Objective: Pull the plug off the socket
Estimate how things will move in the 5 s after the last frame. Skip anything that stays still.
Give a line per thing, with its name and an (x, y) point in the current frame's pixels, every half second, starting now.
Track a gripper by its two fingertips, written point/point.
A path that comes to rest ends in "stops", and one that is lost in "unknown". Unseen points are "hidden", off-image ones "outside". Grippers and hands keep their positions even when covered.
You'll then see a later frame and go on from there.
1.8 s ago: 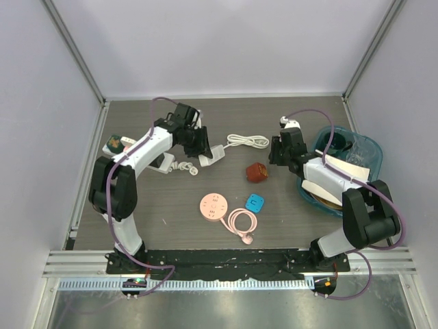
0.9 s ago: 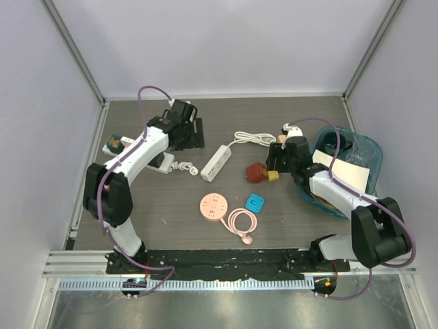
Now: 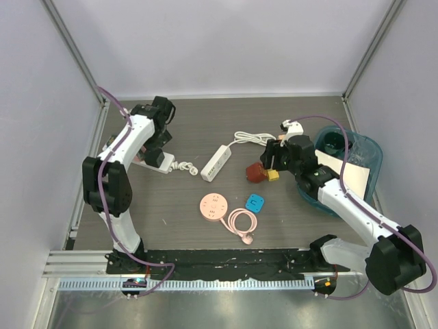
white power strip with coloured sockets: (138, 156) (138, 156) (138, 156) (139, 154) (145, 150) (151, 149) (153, 149) (154, 150) (156, 150) (158, 148) (161, 148)
black cube plug: (154, 158) (154, 158) (154, 158) (154, 157) (155, 157) (158, 161) (160, 161) (160, 162) (161, 162) (163, 159) (166, 156)
robot's left gripper: (142, 159)/(159, 146) (144, 158)/(160, 143) (146, 163)/(161, 149) (149, 161)/(158, 152) (146, 158)/(159, 149) (150, 163)/(164, 155) (153, 161)/(166, 154) (152, 164)/(166, 157) (154, 162)/(168, 155) (156, 159)/(170, 152) (158, 156)/(172, 149)
robot's right gripper: (261, 157)/(277, 156) (261, 158)/(277, 156) (260, 158)/(275, 156) (254, 159)/(269, 157) (200, 160)/(216, 156) (176, 155)/(189, 158) (172, 161)/(180, 165) (175, 165)/(175, 165) (173, 168)/(181, 172) (176, 168)/(179, 170) (180, 169)/(184, 172)

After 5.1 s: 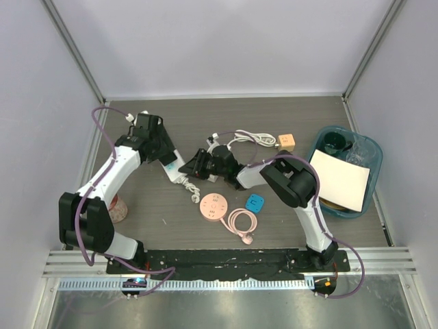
white power strip with coloured sockets: (162, 148) (179, 148) (185, 146) (186, 147) (186, 147) (184, 150) (182, 154) (182, 155) (185, 156) stops
small plain white power strip: (218, 163) (223, 163) stops
black cube plug: (166, 156) (153, 153) (142, 155) (144, 159) (142, 156) stops
flat white plug adapter: hidden hidden (165, 134) (167, 134) (167, 135) (165, 139) (162, 144) (163, 143) (166, 144) stops
pink cube plug: hidden (171, 144) (176, 141) (178, 142) (178, 143) (176, 145) (174, 150) (174, 151) (177, 152) stops
dark green cube plug: hidden (165, 129) (171, 126) (172, 126) (172, 127) (171, 130) (168, 133) (169, 134) (171, 135) stops
round pink socket with cord: (214, 206) (214, 207) (214, 208) (215, 208) (215, 209) (215, 210) (215, 211) (215, 211) (217, 213) stops
robot's left gripper: (158, 156)/(172, 149) (144, 147)/(158, 139) (136, 160)/(148, 151) (137, 164)/(154, 152) (131, 152)/(151, 138) (151, 147)/(167, 135) (157, 148)/(168, 141) (163, 148)/(165, 148) (165, 150)/(167, 148) stops
robot's right gripper: (181, 170)/(185, 172) (193, 166)/(197, 169) (195, 166)/(198, 168) (196, 167)/(200, 169) (195, 168)/(199, 171) (192, 172)/(196, 175) (190, 177)/(194, 180) (191, 178)/(194, 181) (194, 178)/(198, 181) (197, 178)/(201, 180) (198, 177)/(202, 180)

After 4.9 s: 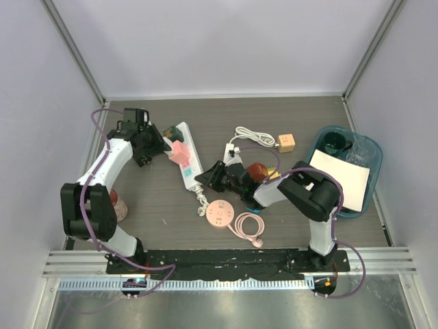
flat white plug adapter: (168, 144) (167, 144) (166, 144) (168, 145) (172, 145) (176, 145) (177, 145) (176, 145) (176, 137) (163, 138) (155, 165)
robot's left gripper: (166, 150)/(169, 149) (165, 151)/(167, 150) (166, 151)/(168, 149) (169, 151)/(171, 149) (172, 151)/(175, 150) (175, 152)/(178, 150) (177, 151)/(180, 150) (176, 151)/(179, 149) (176, 144)/(178, 142) (164, 141)/(167, 139) (155, 166)/(158, 164)
robot's right gripper: (198, 177)/(202, 180) (196, 177)/(200, 180) (196, 176)/(201, 178) (198, 176)/(203, 178) (196, 169)/(210, 174) (191, 138)/(203, 141) (185, 150)/(196, 153) (184, 152)/(193, 154) (184, 152)/(193, 153) (184, 151)/(193, 153) (188, 157)/(202, 159)

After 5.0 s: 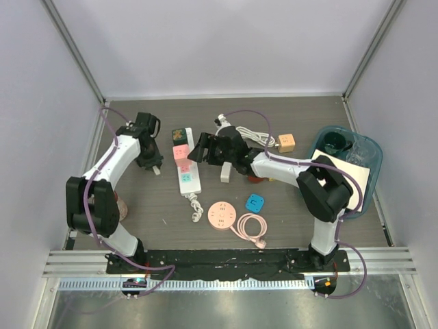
white power strip with coloured sockets: (188, 161) (188, 161) (188, 161) (188, 161) (185, 162) (187, 163) (186, 163) (181, 162) (177, 161) (180, 162) (181, 163)
flat white plug adapter: (155, 167) (156, 176) (161, 172) stops
pink cube plug: (181, 156) (181, 156) (181, 156) (181, 156) (181, 156) (181, 157) (180, 157) (177, 156) (179, 149) (181, 145) (195, 126)
robot's left gripper: (154, 169)/(157, 168) (141, 179)/(159, 172) (160, 146)/(182, 141) (169, 153)/(189, 152) (175, 153)/(188, 152) (176, 155)/(189, 154) (175, 155)/(188, 154) (172, 154)/(185, 153) (172, 145)/(186, 143) (174, 144)/(188, 142) (186, 122)/(199, 119)
robot's right gripper: (189, 157)/(203, 159) (194, 161)/(209, 163) (199, 165)/(214, 167) (202, 166)/(216, 167) (198, 167)/(213, 169) (192, 167)/(200, 169) (194, 167)/(198, 168) (190, 166)/(194, 167) (187, 165)/(190, 166) (191, 166)/(195, 166) (200, 156)/(211, 157)

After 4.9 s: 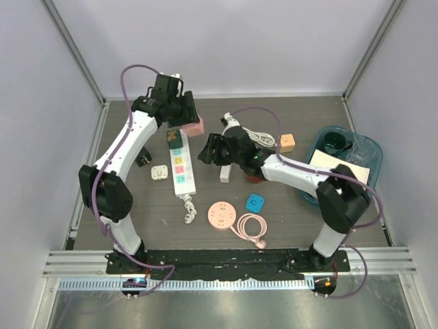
pink cube plug: (193, 126) (213, 125) (219, 127) (218, 131) stops
robot's left gripper: (185, 124)/(198, 121) (207, 123)/(218, 119) (213, 127)/(223, 122) (205, 129)/(222, 123) (161, 117)/(181, 110) (160, 131)/(180, 125) (163, 136)/(182, 131) (170, 140)/(180, 138) (171, 141)/(183, 138) stops
robot's right gripper: (199, 157)/(210, 157) (213, 154)/(225, 153) (217, 151)/(230, 151) (218, 151)/(234, 151) (207, 160)/(221, 161) (179, 165)/(180, 165) (176, 172)/(176, 172) stops

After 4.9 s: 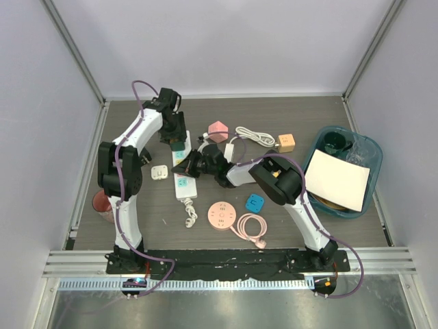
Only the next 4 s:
dark green cube plug: (177, 141) (177, 139) (174, 133) (168, 125) (157, 129) (155, 132) (157, 147) hidden hidden
robot's left gripper: (171, 142)/(183, 140) (170, 140)/(183, 138) (170, 132)/(183, 130) (157, 123)/(170, 119) (149, 127)/(161, 123) (148, 133)/(161, 129) (146, 110)/(170, 103) (176, 146)/(197, 148) (183, 147)/(203, 153)
robot's right gripper: (174, 171)/(174, 171) (174, 170)/(174, 170) (176, 171)/(176, 171) (177, 170)/(178, 170) (186, 162)/(187, 163) (197, 156)/(206, 156) (221, 144)/(243, 144) (250, 154)/(273, 155) (261, 154)/(284, 155)

